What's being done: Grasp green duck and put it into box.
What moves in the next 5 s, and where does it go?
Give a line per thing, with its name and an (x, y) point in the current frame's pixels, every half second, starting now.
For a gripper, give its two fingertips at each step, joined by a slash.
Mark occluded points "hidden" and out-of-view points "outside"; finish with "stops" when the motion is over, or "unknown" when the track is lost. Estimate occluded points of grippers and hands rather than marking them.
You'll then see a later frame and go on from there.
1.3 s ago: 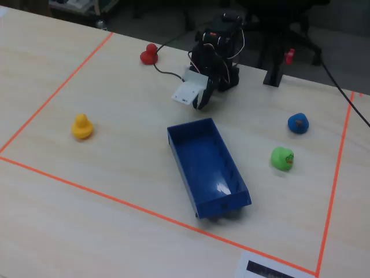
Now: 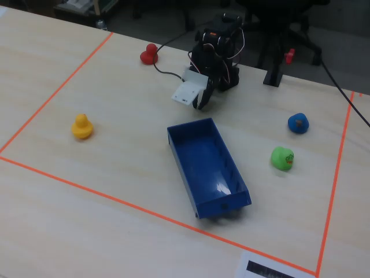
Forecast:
green rubber duck: (282, 159) (282, 159) (282, 159) (282, 159) (282, 159) (282, 159) (282, 159) (282, 159) (284, 159) (286, 160) (278, 147)
gripper: (197, 109)/(197, 109) (206, 111)/(206, 112) (201, 107)/(202, 108) (238, 79)/(259, 78) (256, 99)/(279, 95) (280, 122)/(302, 117) (275, 140)/(296, 136) (278, 148)/(299, 145) (284, 156)/(305, 152) (285, 161)/(305, 158) (285, 161)/(290, 160)

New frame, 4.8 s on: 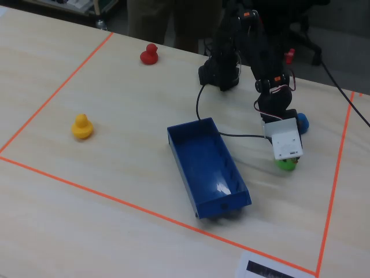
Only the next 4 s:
green rubber duck: (286, 159) (265, 129) (210, 128) (196, 144) (205, 147) stops
gripper: (287, 163)/(293, 162) (274, 136)/(279, 135) (193, 136)/(197, 136) (190, 140)/(194, 141) (194, 118)/(207, 120) (197, 67)/(197, 67) (199, 105)/(199, 105) (201, 110)/(203, 111) (201, 110)/(203, 111)

